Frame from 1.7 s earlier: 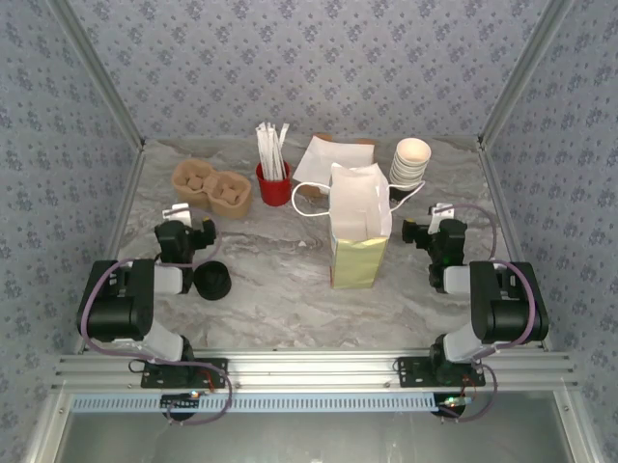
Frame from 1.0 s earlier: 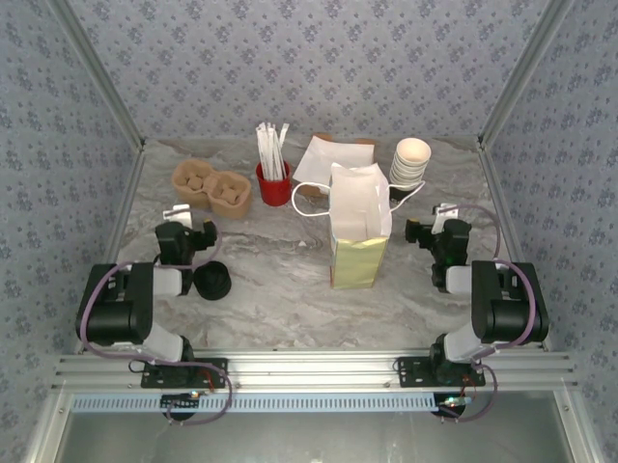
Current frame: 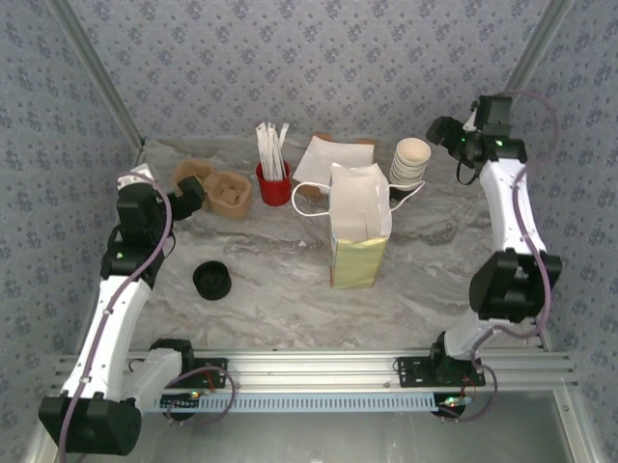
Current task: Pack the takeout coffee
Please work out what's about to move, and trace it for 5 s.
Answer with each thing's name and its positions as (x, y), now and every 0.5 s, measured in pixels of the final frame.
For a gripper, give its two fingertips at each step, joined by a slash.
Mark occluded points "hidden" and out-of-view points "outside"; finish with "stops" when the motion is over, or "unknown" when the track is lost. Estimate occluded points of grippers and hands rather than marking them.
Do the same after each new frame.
green paper cup: (411, 157) (410, 156) (409, 155) (408, 153) (412, 141) (436, 104) (343, 157) (267, 215) (243, 249) (254, 254) (267, 245)
robot's left gripper: (158, 197)/(191, 181) (179, 201)/(211, 188) (180, 201)/(211, 188) (189, 198)/(221, 187) (197, 193)/(229, 184) (252, 195)/(284, 197) (202, 208)/(237, 201) (161, 224)/(197, 209) (141, 228)/(178, 210) (149, 231)/(185, 214) (153, 232)/(188, 215)
robot's right gripper: (435, 132)/(458, 148) (422, 144)/(438, 154) (423, 150)/(431, 156) (426, 148)/(429, 150) (431, 139)/(432, 139) (461, 103)/(462, 103) (398, 126)/(399, 126) (268, 201)/(269, 201) (255, 232)/(256, 232) (268, 240)/(269, 240) (282, 232)/(283, 232)

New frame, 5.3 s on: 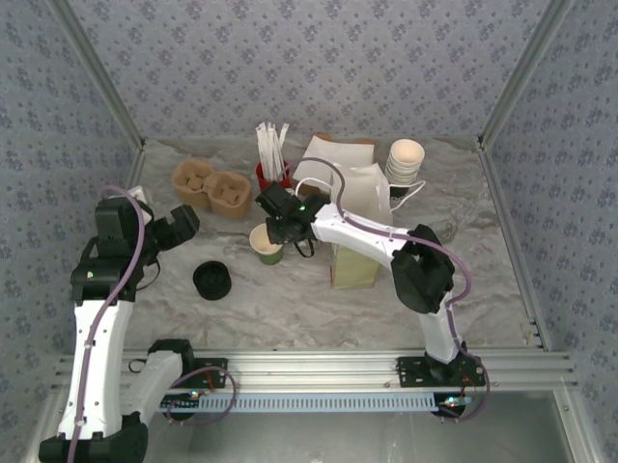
paper bag with white handles: (359, 226) (359, 226) (360, 225) (361, 225) (366, 221) (371, 206) (370, 203) (374, 205) stops
robot's left gripper: (153, 231)/(188, 215) (155, 231)/(190, 215) (155, 231)/(189, 215) (158, 231)/(192, 214) (158, 230)/(192, 214) (159, 228)/(193, 212) (159, 228)/(193, 212) (159, 228)/(193, 212) (159, 230)/(193, 214) (167, 251)/(200, 234) (191, 286)/(208, 272)
robot's right gripper: (276, 233)/(289, 231) (268, 178)/(285, 176) (375, 172)/(396, 173) (390, 203)/(412, 207) (397, 197)/(398, 197) (404, 186)/(405, 186) (406, 178)/(407, 178) (402, 157)/(418, 162) (369, 157)/(386, 159) (282, 213)/(296, 211) (255, 233)/(268, 231)

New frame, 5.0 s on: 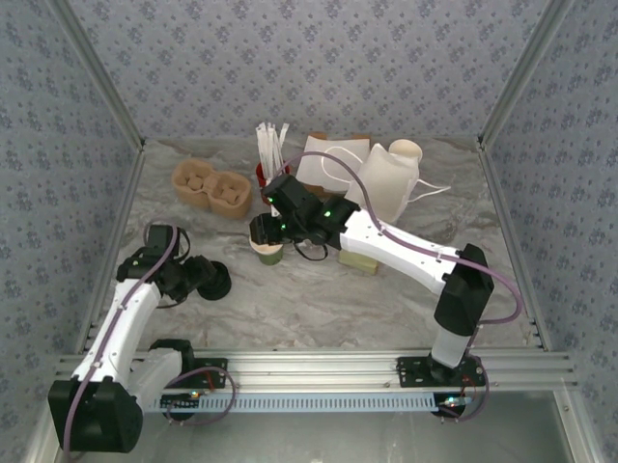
black cup lid: (211, 278) (213, 277) (216, 275) (213, 264) (210, 239) (219, 241) (238, 252) (249, 260) (252, 264) stops
robot's left gripper: (191, 286)/(208, 273) (197, 285)/(207, 276) (200, 282)/(204, 278) (195, 269)/(198, 267) (194, 247)/(195, 246) (204, 248)/(206, 247) (226, 258)/(226, 258) (237, 267)/(237, 266) stops
robot's right gripper: (255, 233)/(268, 231) (253, 234)/(266, 232) (252, 234)/(265, 232) (258, 224)/(269, 221) (251, 248)/(257, 230) (255, 251)/(256, 230) (268, 252)/(264, 230) (274, 267)/(265, 251) (270, 272)/(262, 260) stops

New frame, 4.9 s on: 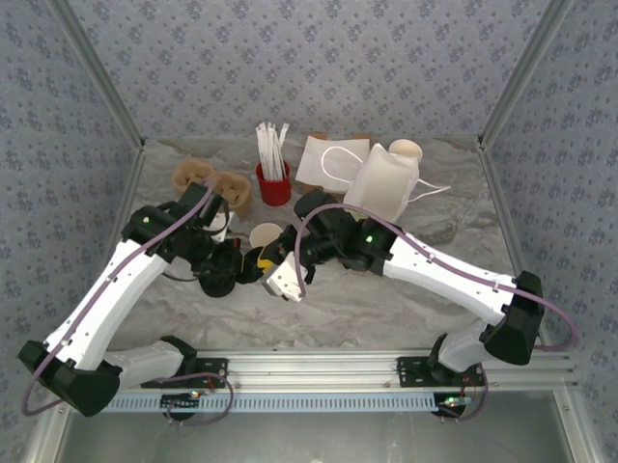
black cup lid: (253, 265) (253, 264) (261, 244) (270, 223) (280, 200) (286, 178) (286, 167) (285, 163) (283, 158) (281, 157) (279, 162)
robot's left gripper: (239, 269)/(239, 268) (238, 267)/(239, 266) (230, 246)/(249, 245) (217, 201)/(235, 207) (242, 205)/(256, 221) (259, 197)/(266, 212) (263, 181)/(265, 187) (264, 171)/(264, 176) (265, 169)/(265, 175) (265, 168)/(264, 173) (262, 175)/(262, 177)
robot's right gripper: (265, 270)/(260, 264) (265, 269)/(262, 265) (265, 262)/(263, 260) (283, 227)/(283, 226) (302, 194)/(303, 193) (308, 174)/(308, 172) (309, 162)/(309, 161) (310, 158)/(310, 157) (307, 156)/(307, 155) (306, 154)/(306, 153) (304, 161)/(307, 159)

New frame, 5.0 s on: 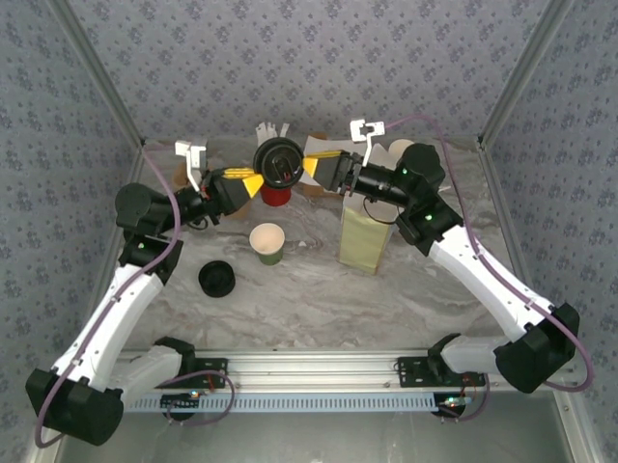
paper bag with white handles: (376, 205) (376, 205) (376, 205) (376, 205) (379, 205) (388, 205) stops
black cup lid: (279, 162) (251, 180) (245, 213) (244, 228) (244, 230) (245, 229) (250, 229) (256, 231) (261, 236) stops
robot's left gripper: (261, 175)/(261, 177) (237, 191)/(237, 191) (232, 223)/(233, 221) (232, 236)/(233, 234) (232, 236)/(233, 234) (233, 235)/(233, 233) (239, 235)/(239, 233) (244, 236)/(244, 234) (249, 241)/(250, 239) stops
robot's right gripper: (304, 162)/(308, 159) (297, 180)/(309, 177) (250, 219)/(261, 216) (263, 221)/(276, 222) (306, 225)/(318, 227) (332, 230)/(345, 231) (319, 226)/(332, 228) (274, 220)/(286, 222) (273, 222)/(286, 225) stops

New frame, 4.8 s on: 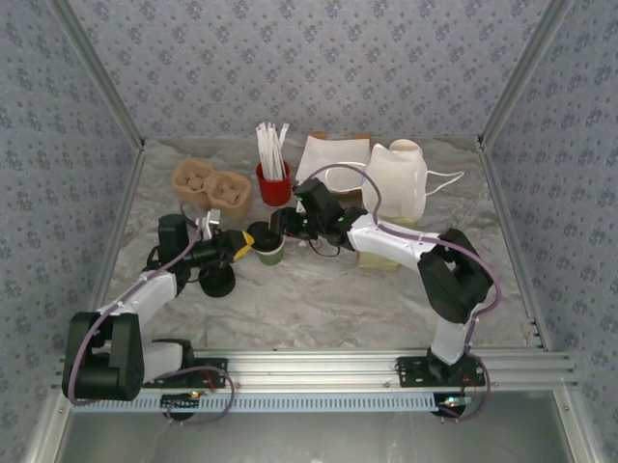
robot's left gripper: (252, 243)/(253, 240) (250, 248)/(253, 242) (249, 250)/(253, 243) (253, 247)/(257, 240) (251, 248)/(258, 239) (244, 236)/(251, 229) (249, 238)/(254, 233) (248, 237)/(255, 231) (254, 242)/(262, 237) stops
robot's right gripper: (273, 224)/(285, 227) (272, 225)/(284, 228) (271, 225)/(284, 228) (270, 225)/(283, 228) (273, 226)/(287, 228) (273, 228)/(287, 230) (274, 227)/(288, 229) (276, 229)/(289, 230) (279, 231)/(290, 232) (281, 233)/(292, 234) (283, 236)/(294, 236)

